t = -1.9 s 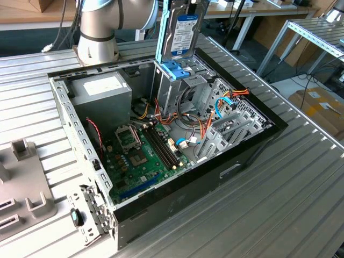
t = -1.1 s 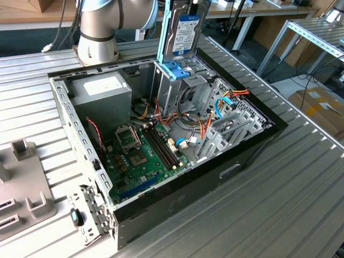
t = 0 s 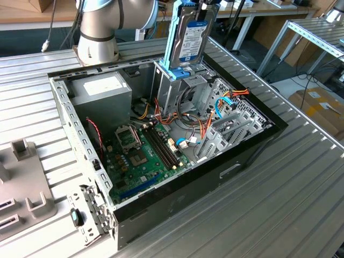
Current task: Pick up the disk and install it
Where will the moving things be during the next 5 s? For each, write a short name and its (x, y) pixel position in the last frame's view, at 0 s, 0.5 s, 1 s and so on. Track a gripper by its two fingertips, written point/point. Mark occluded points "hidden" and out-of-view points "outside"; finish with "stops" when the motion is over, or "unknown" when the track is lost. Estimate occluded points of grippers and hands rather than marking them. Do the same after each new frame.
hard disk in blue caddy: (190, 34) (191, 35) (192, 35) (193, 35) (194, 36) (196, 38) (199, 40) (201, 42) (203, 43) (206, 45) (210, 47)
gripper: (192, 14)/(199, 19) (194, 15)/(201, 20) (196, 14)/(202, 19) (196, 14)/(203, 19) (197, 15)/(204, 20) (200, 17)/(207, 22) (202, 19)/(209, 24) (205, 21)/(213, 27) (208, 21)/(215, 27) (210, 22)/(218, 28) (216, 25)/(224, 31)

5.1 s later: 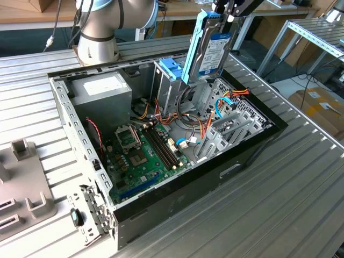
hard disk in blue caddy: (211, 48) (217, 54) (223, 60) (228, 64) (232, 68) (236, 72) (240, 75) (241, 78) (242, 80) (242, 83) (243, 86)
gripper: (217, 26)/(225, 32) (223, 31)/(232, 37) (230, 36)/(239, 43) (236, 41)/(245, 48) (240, 44)/(250, 51) (245, 47)/(254, 55) (250, 51)/(260, 58) (253, 53)/(263, 61) (256, 56)/(266, 63) (255, 59)/(265, 67) (254, 62)/(263, 70)

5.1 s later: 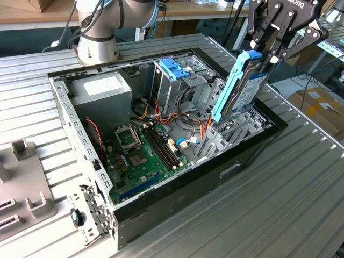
hard disk in blue caddy: (243, 87) (244, 87) (244, 89) (243, 90) (243, 91) (244, 91) (244, 92) (244, 93) (244, 94) stops
gripper: (254, 62)/(263, 70) (254, 63)/(263, 70) (255, 64)/(265, 72) (254, 66)/(264, 74) (254, 67)/(264, 74) (255, 67)/(264, 74) (255, 67)/(264, 75) (254, 69)/(264, 76) (254, 69)/(264, 76) (254, 70)/(263, 78) (253, 71)/(263, 79)

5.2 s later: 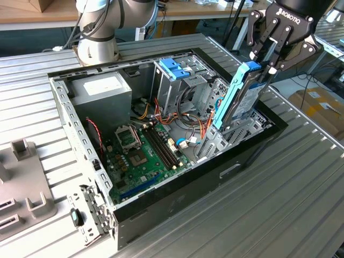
hard disk in blue caddy: (242, 96) (242, 96) (242, 96) (242, 97) (242, 98) (242, 98) (242, 100) (240, 102) (238, 107) (236, 111) (234, 114)
gripper: (253, 72)/(262, 80) (253, 72)/(263, 80) (253, 72)/(262, 80) (252, 74)/(262, 81) (252, 74)/(261, 82) (252, 75)/(262, 82) (253, 75)/(262, 83) (251, 79)/(260, 86) (249, 83)/(258, 91) (246, 87)/(255, 95) (244, 91)/(253, 99)

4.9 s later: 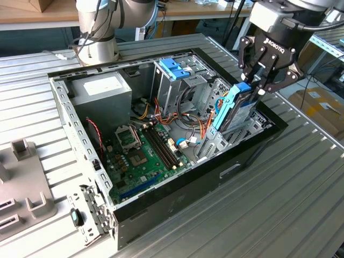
hard disk in blue caddy: (234, 113) (233, 117) (231, 120) (230, 122) (228, 125) (226, 129) (224, 133) (222, 137) stops
gripper: (245, 91)/(253, 98) (242, 95)/(251, 103) (241, 98)/(249, 106) (239, 101)/(247, 109) (237, 105)/(245, 113) (235, 108)/(243, 116) (235, 108)/(243, 116) (229, 98)/(253, 121) (229, 98)/(253, 121) (230, 101)/(250, 120) (231, 104)/(247, 120)

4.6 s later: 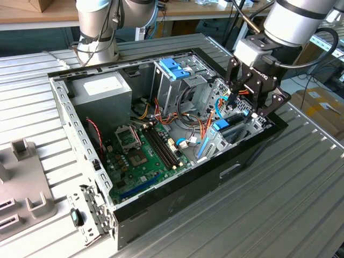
gripper: (231, 103)/(249, 120) (231, 104)/(247, 120) (231, 105)/(247, 120) (231, 105)/(247, 120) (231, 104)/(247, 120) (232, 104)/(248, 120) (233, 101)/(249, 117) (234, 99)/(250, 114) (233, 97)/(250, 113) stops

